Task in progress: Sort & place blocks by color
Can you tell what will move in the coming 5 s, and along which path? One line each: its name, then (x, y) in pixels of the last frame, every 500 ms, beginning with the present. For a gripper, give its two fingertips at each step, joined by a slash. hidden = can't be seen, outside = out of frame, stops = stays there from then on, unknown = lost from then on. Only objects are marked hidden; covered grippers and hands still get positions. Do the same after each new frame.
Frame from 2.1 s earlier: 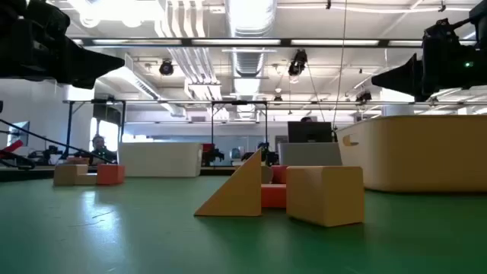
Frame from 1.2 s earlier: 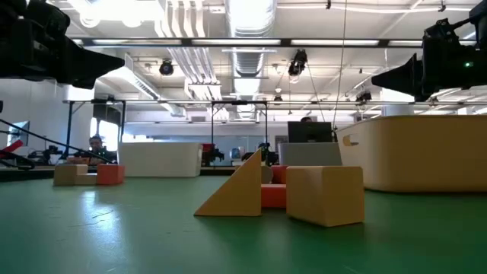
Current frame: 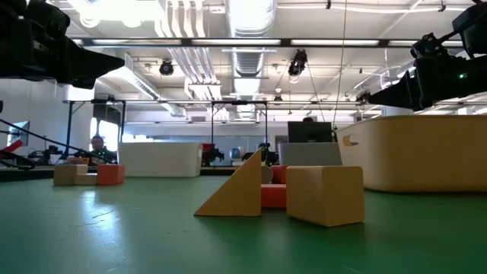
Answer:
robot's left gripper: (124, 73)/(124, 73) (124, 73)/(123, 73) (124, 63)/(124, 63) (124, 48)/(124, 48) (124, 46)/(124, 45) (128, 35)/(128, 34) (132, 40)/(132, 39) stops
robot's right gripper: (369, 114)/(370, 114) (369, 113)/(369, 113) (369, 111)/(369, 113) (369, 111)/(369, 113) (364, 96)/(365, 98) (350, 57)/(350, 59) (318, 59)/(318, 60) (273, 74)/(273, 75) (242, 101)/(243, 102) (234, 140)/(241, 138) (243, 163)/(250, 159)

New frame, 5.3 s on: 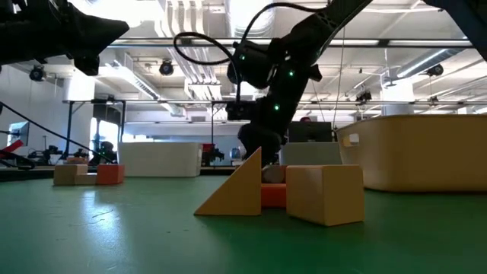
small wooden block: hidden hidden (239, 166) (246, 134) (288, 127) hidden hidden hidden hidden hidden hidden
robot's left gripper: (132, 37)/(132, 36) (132, 37)/(132, 37) (133, 38)/(133, 38) (133, 38)/(133, 37) (133, 37)/(132, 37) (133, 37)/(132, 37) (133, 37)/(132, 37) (134, 44)/(134, 44) (151, 44)/(151, 44) (147, 113)/(147, 113) (73, 150)/(73, 150)
robot's right gripper: (248, 183)/(254, 177) (246, 180)/(251, 176) (243, 175)/(246, 172) (246, 140)/(249, 138) (289, 125)/(295, 125) (305, 150)/(312, 150) (302, 152)/(313, 151) (288, 120)/(297, 120) (270, 64)/(275, 66) (289, 58)/(291, 60) (297, 51)/(299, 53)

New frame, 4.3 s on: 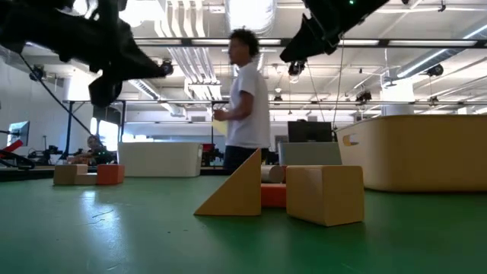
long wooden block: (71, 175) (71, 175) (69, 175) (66, 175) (65, 172) (84, 151) (135, 111) (156, 104) (159, 119) (161, 135) (169, 131)
robot's left gripper: (164, 79)/(164, 79) (84, 140)/(84, 140) (70, 152)/(80, 153) (44, 162)/(72, 168) (51, 178)/(65, 180) (76, 152)/(88, 154) (136, 102)/(142, 102) (143, 114)/(146, 115) (146, 127)/(147, 128) (155, 134)/(153, 135) (161, 131)/(164, 132)
robot's right gripper: (282, 59)/(284, 61) (295, 50)/(296, 52) (298, 52)/(299, 54) (300, 56)/(301, 58) (300, 56)/(301, 58) (301, 59)/(302, 60) (301, 58)/(302, 60) (301, 58)/(302, 60) (301, 59)/(302, 60) (298, 65)/(299, 64) (304, 40)/(306, 41)

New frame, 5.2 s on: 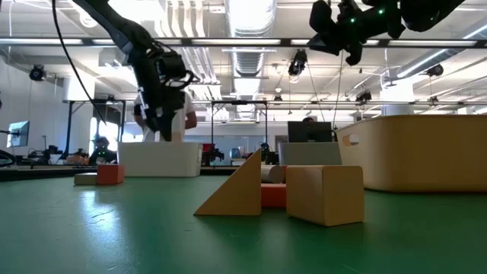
robot's left gripper: (160, 141)/(165, 141) (153, 161)/(160, 162) (150, 160)/(162, 161) (163, 104)/(176, 98) (197, 32)/(201, 16) (189, 10)/outside (187, 48)/(182, 29) (174, 45)/(181, 37) (180, 46)/(190, 43) (175, 59)/(185, 60) (174, 61)/(185, 62)
robot's right gripper: (306, 45)/(307, 46) (306, 44)/(308, 45) (306, 44)/(307, 46) (299, 43)/(300, 45) (285, 26)/(285, 28) outside (311, 58)/(311, 60) (311, 63)/(311, 63) (309, 107)/(309, 107) (296, 136)/(291, 135) (288, 140)/(279, 139)

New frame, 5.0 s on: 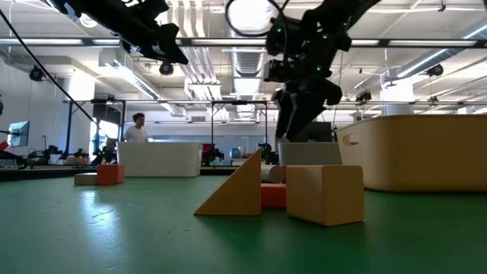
red cube: (290, 175) (290, 175) (290, 175) (290, 175) hidden hidden hidden hidden (289, 167) (284, 124) (296, 119)
robot's left gripper: (174, 61)/(185, 62) (175, 61)/(185, 62) (181, 68)/(190, 64) (182, 67)/(190, 63) (182, 67)/(190, 63) (182, 68)/(190, 64) (182, 68)/(190, 64) (182, 68)/(190, 64) (182, 68)/(190, 64) (174, 67)/(184, 67) (140, 89)/(155, 87)
robot's right gripper: (288, 140)/(279, 139) (297, 167)/(284, 166) (303, 170)/(290, 169) (302, 170)/(290, 169) (301, 170)/(290, 169) (307, 157)/(294, 158) (295, 159)/(283, 158) (298, 182)/(289, 180) (292, 174)/(287, 173) (282, 129)/(280, 129) (292, 121)/(294, 121)

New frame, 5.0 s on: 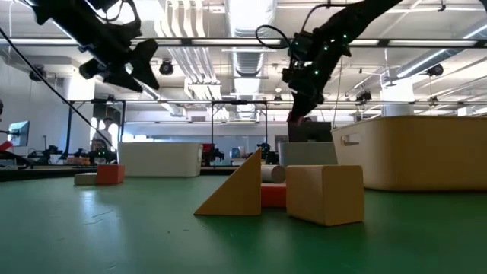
red cube: (296, 119) (266, 67) (262, 45) (390, 65) (403, 115) hidden hidden hidden hidden hidden hidden
robot's left gripper: (140, 89)/(155, 87) (166, 50)/(176, 35) (175, 45)/(185, 31) (167, 53)/(178, 42) (164, 56)/(175, 45) (165, 56)/(176, 46) (168, 58)/(178, 46) (129, 122)/(145, 112) (101, 146)/(126, 138) (98, 157)/(105, 156) (113, 164)/(115, 164)
robot's right gripper: (292, 121)/(294, 121) (261, 72)/(263, 77) (259, 39)/(259, 49) (394, 68)/(401, 74) (405, 120)/(412, 125) (406, 127)/(418, 133) (343, 87)/(356, 98) (296, 86)/(307, 94) (288, 85)/(295, 92) stops

